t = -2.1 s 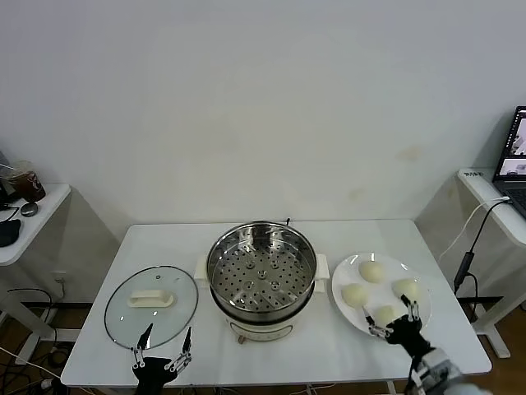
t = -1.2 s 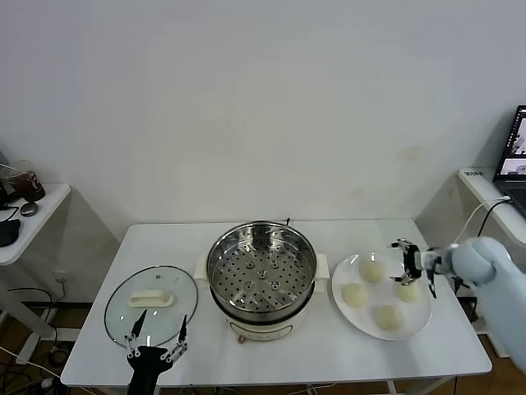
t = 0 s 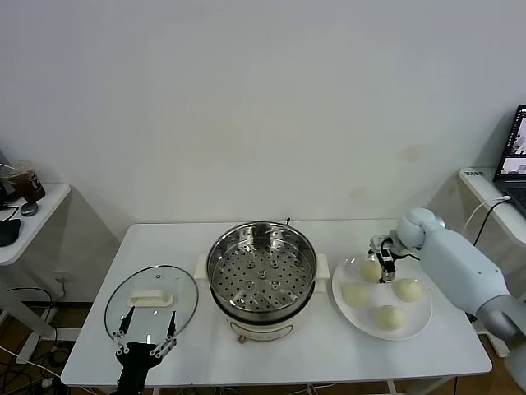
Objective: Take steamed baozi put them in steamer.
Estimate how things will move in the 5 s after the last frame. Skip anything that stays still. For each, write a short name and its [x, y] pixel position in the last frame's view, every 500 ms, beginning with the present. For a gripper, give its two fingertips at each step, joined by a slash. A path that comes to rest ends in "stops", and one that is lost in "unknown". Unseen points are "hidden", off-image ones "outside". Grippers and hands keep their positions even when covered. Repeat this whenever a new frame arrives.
white baozi: [372, 271] [372, 271] [371, 246] [334, 247] [298, 248] [261, 249] stops
robot's left gripper: [133, 307]/[173, 312] [132, 307]/[172, 311] [134, 301]/[174, 307] [126, 298]/[167, 303] [114, 298]/[156, 302] [109, 298]/[152, 300] [109, 298]/[152, 301] [107, 294]/[150, 297] [107, 292]/[151, 295] [104, 293]/[148, 297] [97, 296]/[142, 299]
robot's right gripper: [368, 259]/[377, 283] [371, 263]/[377, 279] [365, 233]/[371, 250] [305, 205]/[316, 222] [255, 240]/[274, 250] [252, 247]/[272, 253] [249, 242]/[274, 249] [259, 222]/[286, 240] [340, 233]/[358, 261] [369, 268]/[383, 297] [359, 277]/[370, 304]

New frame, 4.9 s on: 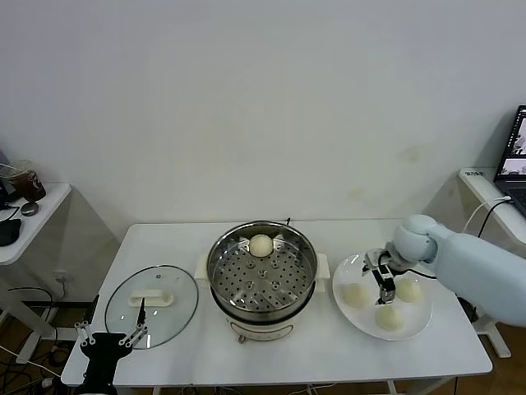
white baozi: [355, 295] [355, 295] [353, 294] [361, 262] [307, 232] [256, 247] [238, 266] stops
robot's left gripper: [97, 296]/[142, 299] [96, 296]/[141, 299] [98, 295]/[143, 299] [106, 289]/[150, 293] [106, 285]/[150, 289] [100, 284]/[146, 288] [99, 285]/[144, 289] [99, 283]/[144, 287] [104, 280]/[149, 284] [114, 284]/[157, 288] [112, 288]/[155, 293]
robot's right gripper: [361, 276]/[373, 304] [351, 279]/[361, 305] [353, 287]/[358, 300] [359, 250]/[363, 264] [304, 217]/[308, 233] [252, 246]/[255, 262] [237, 261]/[239, 276] [233, 252]/[235, 278] [274, 229]/[282, 259] [365, 252]/[379, 282] [392, 290]/[408, 320]

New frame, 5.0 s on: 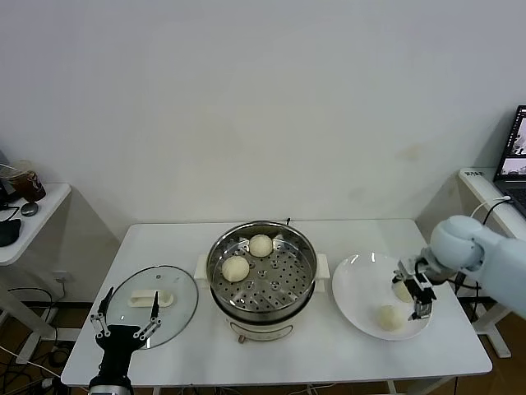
white baozi: [389, 317] [389, 317] [389, 317] [389, 307] [366, 284] [306, 260] [274, 267] [262, 295] stops
robot's left gripper: [112, 288]/[155, 293] [109, 289]/[153, 292] [106, 289]/[151, 293] [107, 288]/[151, 292] [108, 285]/[152, 289] [101, 287]/[146, 291] [98, 288]/[143, 291] [94, 290]/[140, 292] [94, 288]/[139, 290] [103, 285]/[148, 288] [102, 286]/[146, 290]
robot's right gripper: [392, 290]/[408, 320] [390, 301]/[403, 331] [386, 304]/[395, 328] [390, 307]/[395, 320] [375, 253]/[380, 266] [298, 231]/[309, 244] [255, 274]/[271, 281] [253, 293]/[271, 296] [256, 254]/[288, 266] [350, 228]/[368, 256] [403, 260]/[415, 289]

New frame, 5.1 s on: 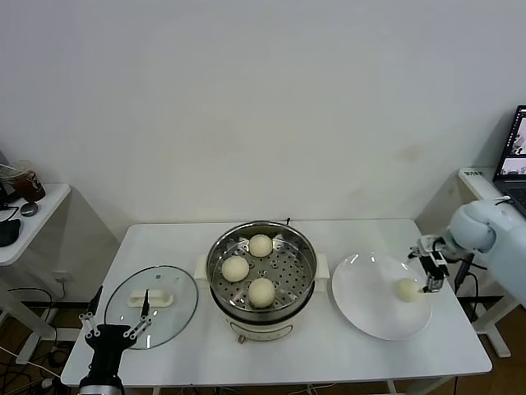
white baozi: [407, 290] [407, 290] [409, 289] [404, 280] [376, 237] [307, 242] [291, 248] [289, 255] [286, 261] stops
robot's left gripper: [101, 287]/[145, 291] [99, 287]/[144, 290] [100, 287]/[145, 291] [99, 285]/[144, 288] [104, 277]/[149, 282] [100, 279]/[145, 283] [97, 277]/[143, 281] [97, 277]/[142, 281] [98, 275]/[144, 278] [109, 278]/[154, 282] [111, 279]/[156, 284]
robot's right gripper: [407, 263]/[419, 292] [405, 272]/[414, 299] [404, 282]/[410, 299] [408, 279]/[411, 290] [369, 230]/[373, 242] [296, 234]/[300, 246] [286, 252]/[288, 265] [283, 251]/[287, 271] [285, 228]/[287, 259] [303, 209]/[289, 240] [346, 238]/[317, 258]

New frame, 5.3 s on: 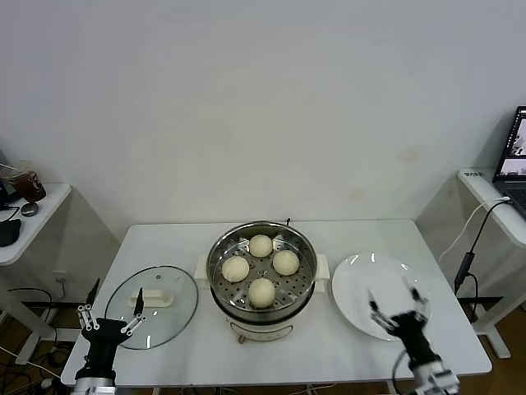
glass lid with cream handle: [151, 306] [151, 306] [151, 306] [151, 306] [149, 305] [136, 302] [134, 288] [155, 266] [207, 264] [252, 264] [259, 265]
robot's left gripper: [100, 281]/[142, 289] [134, 290]/[147, 310] [142, 283]/[145, 304] [148, 272]/[149, 291] [147, 280]/[148, 288] [141, 276]/[141, 278] [110, 259]/[111, 261] [147, 226]/[149, 230] [218, 222]/[219, 225] [246, 227]/[247, 230] [254, 229]/[254, 232]
robot's right gripper: [408, 277]/[372, 286] [446, 316]/[408, 316] [431, 330]/[394, 330] [424, 335]/[388, 335] [415, 334]/[379, 336] [404, 331]/[369, 335] [391, 329]/[356, 335] [381, 329]/[348, 336] [376, 327]/[342, 334] stops

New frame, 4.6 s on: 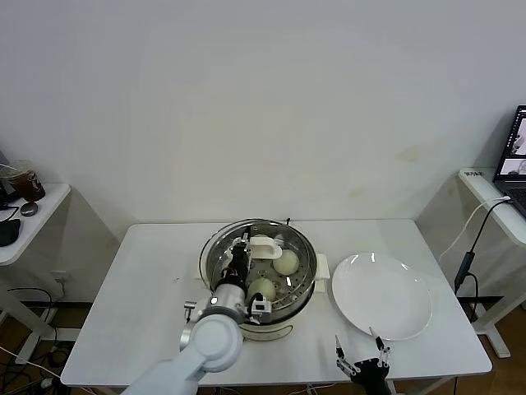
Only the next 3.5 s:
robot's left gripper: [249, 228]/[249, 231] [255, 229]/[255, 232] [257, 232]/[257, 235] [255, 233]/[257, 241] [246, 240]/[262, 265] [192, 298]/[230, 314] [149, 347]/[188, 349] [139, 364]/[178, 362]
robot's right gripper: [374, 327]/[340, 334] [371, 327]/[338, 335] [369, 327]/[336, 335] [368, 328]/[335, 336] [368, 330]/[335, 338] [370, 332]/[337, 340] [378, 343]/[344, 351] [369, 348]/[336, 356]

